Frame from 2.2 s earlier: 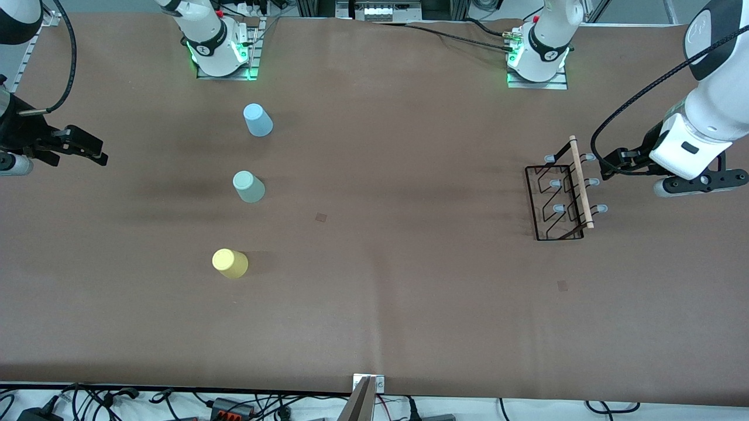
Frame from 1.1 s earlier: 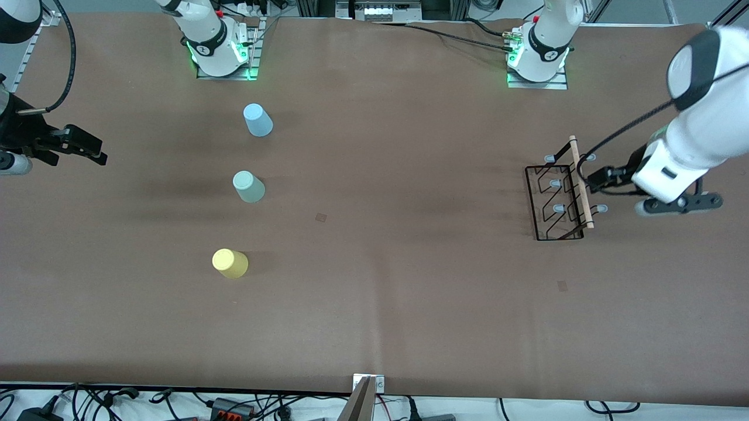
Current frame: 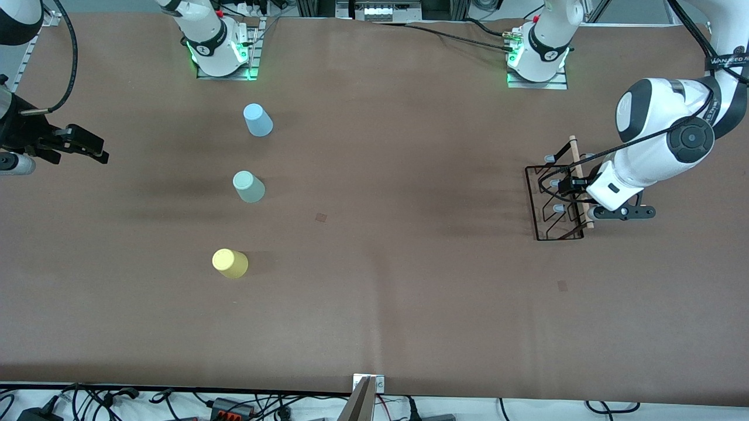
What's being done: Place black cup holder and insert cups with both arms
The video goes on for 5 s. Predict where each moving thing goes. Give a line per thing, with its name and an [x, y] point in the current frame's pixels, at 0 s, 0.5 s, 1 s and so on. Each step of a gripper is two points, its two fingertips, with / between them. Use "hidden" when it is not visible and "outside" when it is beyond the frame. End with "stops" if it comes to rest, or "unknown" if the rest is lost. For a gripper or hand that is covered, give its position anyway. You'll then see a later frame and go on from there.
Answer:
black wire cup holder with wooden handle: [564, 194] [564, 194] [566, 194] [556, 191] [498, 186] [414, 178] [372, 177] [370, 186] stops
robot's left gripper: [563, 192]/[597, 192] [576, 189]/[599, 188] [578, 185]/[589, 185] [576, 184]/[582, 183] [502, 176]/[509, 175] [407, 158]/[413, 157] [366, 161]/[372, 161] [364, 169]/[370, 169] [377, 179]/[392, 177] [454, 199]/[473, 195] [565, 206]/[594, 201]
robot's right gripper: [60, 160]/[105, 160] [61, 159]/[105, 159] [61, 159]/[105, 159] [61, 159]/[105, 159] [62, 158]/[106, 157] [72, 163]/[115, 162] [154, 197]/[191, 194] [194, 196]/[228, 196] [211, 191]/[243, 193] [223, 182]/[253, 185] [230, 182]/[259, 185]

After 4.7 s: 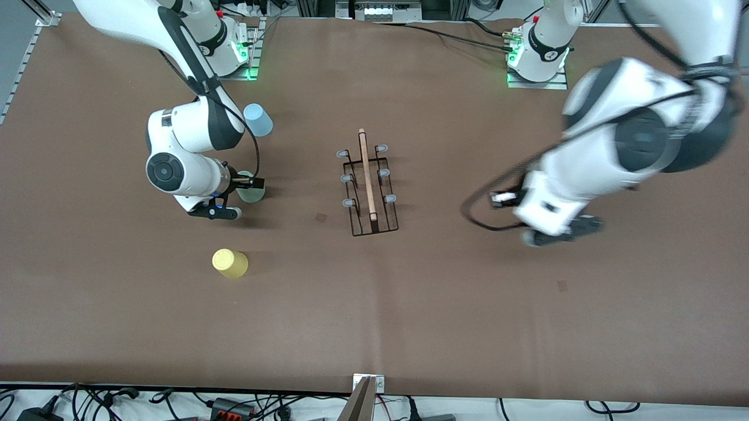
pale green cup: [248, 186] [248, 186] [248, 187] [277, 178] [311, 168] [344, 158] stops
robot's left gripper: [498, 205]/[518, 200] [577, 207]/[617, 201] [578, 208]/[624, 202] [588, 200]/[635, 197] [600, 186]/[646, 182] [605, 189]/[648, 185] [612, 190]/[654, 184] stops
robot's right gripper: [227, 181]/[257, 184] [230, 182]/[259, 185] [232, 182]/[253, 184] [272, 163]/[296, 164] [317, 148]/[340, 149] [328, 150]/[351, 152] [329, 152]/[351, 154] [320, 158]/[354, 162] [247, 206]/[281, 219] [205, 257]/[237, 267] [200, 260]/[232, 268]

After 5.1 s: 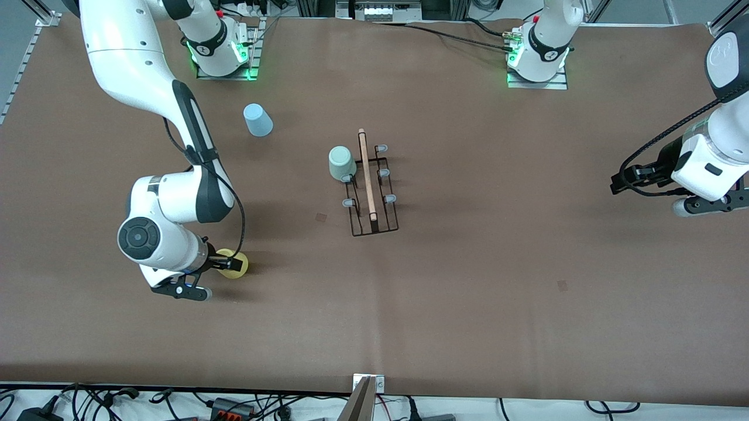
yellow cup: [231, 263] [231, 263] [265, 249] [300, 235] [336, 214] [347, 207] stops
robot's right gripper: [202, 260]/[234, 266] [209, 259]/[240, 263] [215, 267]/[238, 269] [277, 234]/[302, 231] [321, 207]/[346, 204] [329, 203]/[354, 201] [332, 203]/[356, 201] [332, 205]/[363, 202] [293, 215]/[330, 214] [198, 224]/[237, 229] [75, 214]/[117, 220]

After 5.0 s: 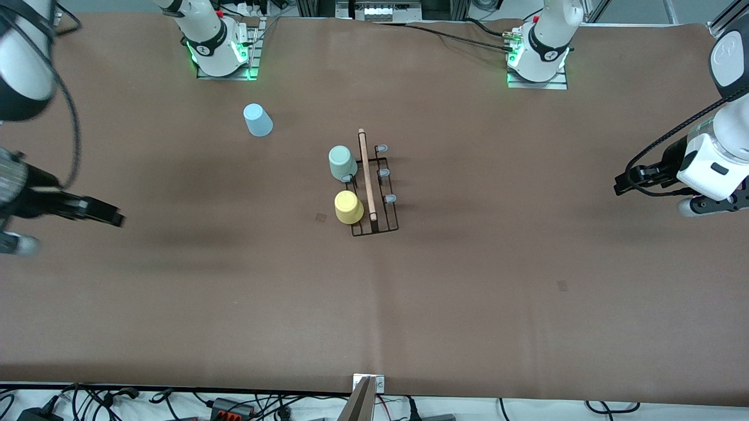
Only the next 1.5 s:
robot's right gripper: [78, 215]/[120, 221] [43, 201]/[90, 204] [54, 189]/[98, 192] [56, 168]/[101, 170]

